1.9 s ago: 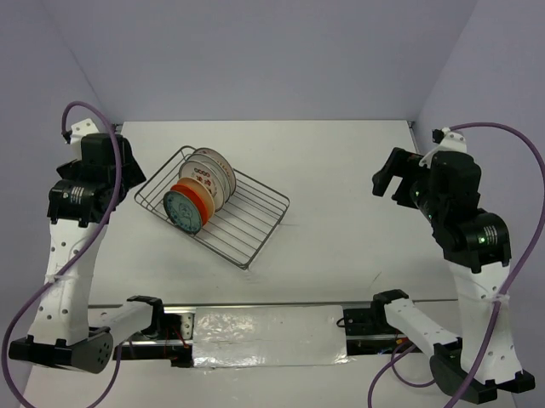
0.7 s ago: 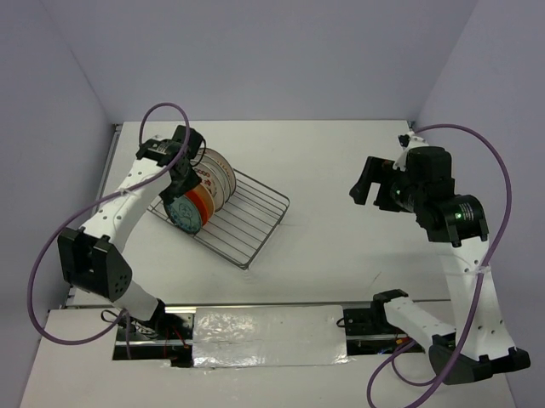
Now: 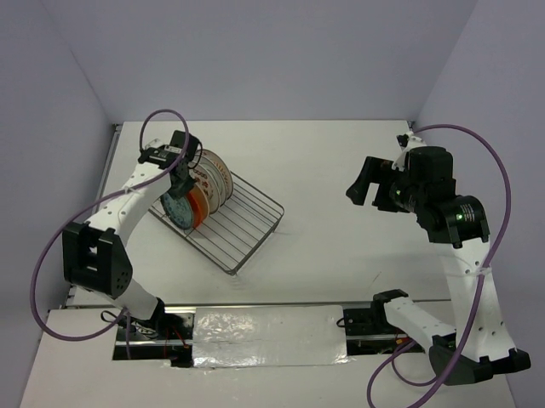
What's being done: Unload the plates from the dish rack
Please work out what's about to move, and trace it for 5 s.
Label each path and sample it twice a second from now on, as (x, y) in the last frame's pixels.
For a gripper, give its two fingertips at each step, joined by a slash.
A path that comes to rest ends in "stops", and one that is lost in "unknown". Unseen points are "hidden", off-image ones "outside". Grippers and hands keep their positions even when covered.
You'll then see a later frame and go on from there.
teal patterned plate: (176, 208) (189, 167) (270, 188) (301, 189) (320, 180) (337, 183) (344, 186) stops
orange plate: (185, 206) (185, 205) (185, 205) (185, 205) (185, 205) (185, 205) (185, 205) (185, 205) (183, 200) (182, 185) (239, 175)
robot's left gripper: (181, 195)/(183, 193) (198, 153)/(199, 152) (277, 206)/(278, 208) (302, 211)/(303, 213) (285, 176)/(303, 204) (186, 147)/(217, 142) (181, 189)/(207, 175) (181, 196)/(194, 187) (189, 195)/(190, 194) (185, 168)/(186, 167) (270, 186)/(270, 187)
robot's right gripper: (348, 191)/(378, 196) (349, 170)/(379, 180) (326, 143)/(347, 162) (309, 185)/(322, 193) (342, 168)/(343, 169) (351, 183)/(352, 184) (372, 181)/(392, 198) (341, 178)/(366, 192) (338, 179)/(364, 191) (338, 166)/(365, 179) (318, 110)/(341, 125)

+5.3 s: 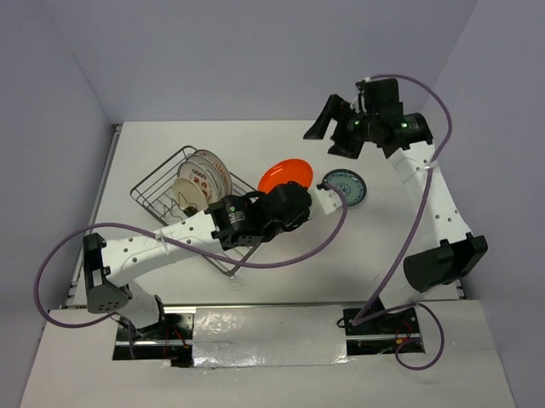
orange plate: (285, 178) (312, 177) (343, 168) (346, 183) (344, 187) stops
cream plate with dark patch: (190, 199) (190, 199) (190, 199) (190, 199) (190, 199) (190, 199) (190, 199) (231, 181) (280, 166) (301, 175) (322, 167)
robot's left gripper: (291, 202)/(291, 203) (296, 195)/(301, 210) (246, 167)/(273, 183) (183, 167)/(214, 164) (180, 174)/(207, 163) (185, 192)/(200, 183) (198, 191)/(199, 190) (188, 155)/(190, 154) (284, 194)/(285, 196) (294, 201)/(294, 202) (268, 172)/(286, 199)
robot's right gripper: (305, 137)/(327, 150) (305, 179)/(306, 179) (360, 158)/(361, 159) (356, 177)/(370, 186) (351, 197)/(372, 207) (345, 169)/(371, 180) (341, 168)/(369, 177) (342, 145)/(371, 156) (320, 106)/(344, 122) (301, 182)/(312, 188) (340, 157)/(342, 159)

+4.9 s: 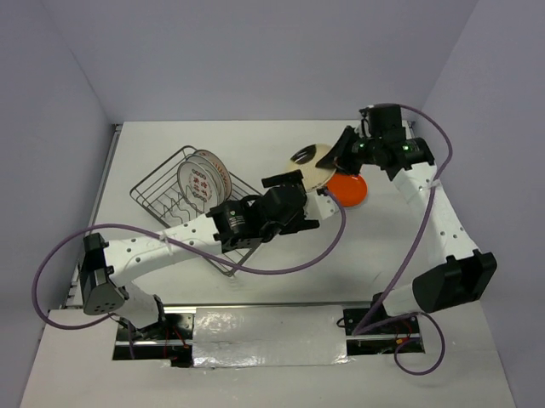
cream plate with dark patch: (311, 167) (347, 172) (347, 187) stops
white plate with red characters: (198, 188) (198, 188) (198, 188) (198, 188) (198, 188) (197, 173) (204, 153) (287, 174) (301, 171) (324, 185) (329, 210)
robot's left gripper: (283, 179)/(294, 209) (191, 142)/(222, 143) (180, 162)/(210, 159) (193, 166)/(215, 157) (193, 181)/(207, 172) (200, 175)/(201, 175) (204, 134)/(205, 133) (293, 193)/(294, 195) (301, 185)/(302, 187) (274, 159)/(290, 187) (181, 134)/(212, 131)
robot's right gripper: (319, 165)/(321, 166) (359, 174)/(360, 175) (350, 190)/(373, 203) (350, 179)/(377, 190) (343, 176)/(372, 185) (341, 171)/(370, 180) (339, 134)/(369, 146) (319, 113)/(341, 131) (314, 171)/(326, 182) (337, 169)/(338, 170) (341, 221)/(342, 221)

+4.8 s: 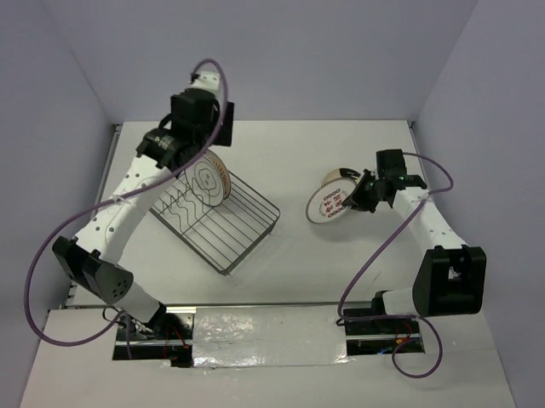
white plate with red characters: (332, 201) (325, 222) (322, 231) stops
white plate with dark rings: (204, 179) (204, 179) (204, 179) (206, 178) (206, 178) (206, 178) (204, 174) (243, 151) (290, 153) (311, 178) (323, 207)
robot's left gripper: (193, 126)/(226, 130) (186, 151)/(215, 145) (187, 160)/(211, 153) (199, 162)/(209, 158) (194, 167)/(211, 161) (200, 153)/(213, 148) (210, 166)/(212, 165) (204, 118)/(206, 118) (303, 205)/(303, 207) (313, 202)/(313, 203) (285, 167)/(303, 195)
robot's right gripper: (344, 204)/(345, 204) (331, 233)/(345, 242) (330, 231)/(355, 240) (336, 221)/(362, 230) (339, 214)/(365, 223) (338, 215)/(365, 224) (338, 212)/(365, 221) (338, 189)/(367, 199) (343, 132)/(363, 151) (321, 179)/(334, 196) (342, 190)/(343, 191)

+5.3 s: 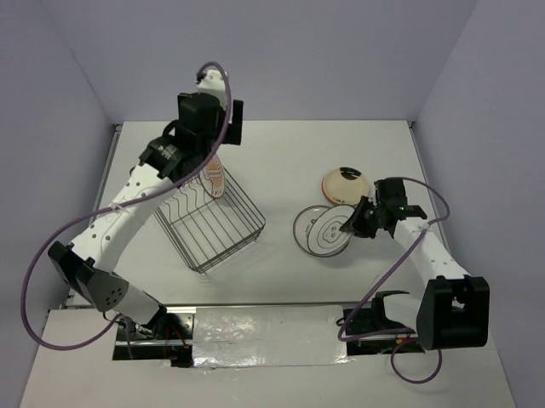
white plate with orange sunburst: (210, 171) (210, 171) (210, 171) (211, 170) (213, 160) (242, 141) (298, 180) (315, 188) (328, 228) (325, 233) (320, 232)
robot's left gripper: (204, 120)/(237, 125) (201, 152)/(231, 149) (196, 158)/(221, 147) (206, 158)/(219, 152) (213, 147)/(213, 147) (268, 129)/(268, 129) (304, 201)/(304, 201) (307, 182)/(311, 211) (209, 139)/(241, 153) (193, 146)/(225, 152) (164, 153)/(194, 145)
robot's right gripper: (342, 229)/(343, 230) (329, 236)/(350, 243) (340, 222)/(365, 226) (338, 225)/(363, 229) (340, 209)/(365, 213) (358, 150)/(387, 166) (327, 169)/(344, 191) (331, 183)/(331, 183) (340, 226)/(342, 226) (331, 240)/(350, 246) (334, 216)/(357, 222)

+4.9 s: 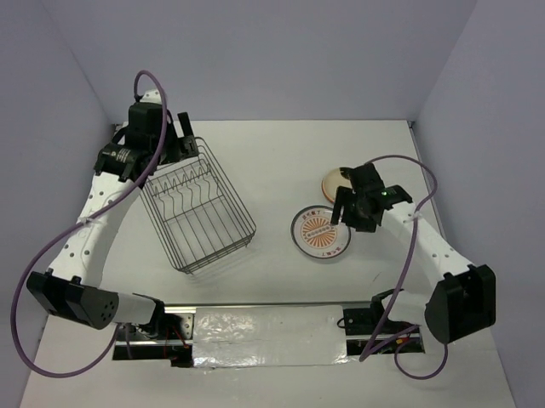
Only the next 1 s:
robot's left gripper: (165, 152)/(196, 146) (135, 162)/(168, 151) (111, 187)/(145, 175)
robot's right gripper: (334, 223)/(356, 229) (401, 143)/(440, 156) (434, 184)/(477, 197)

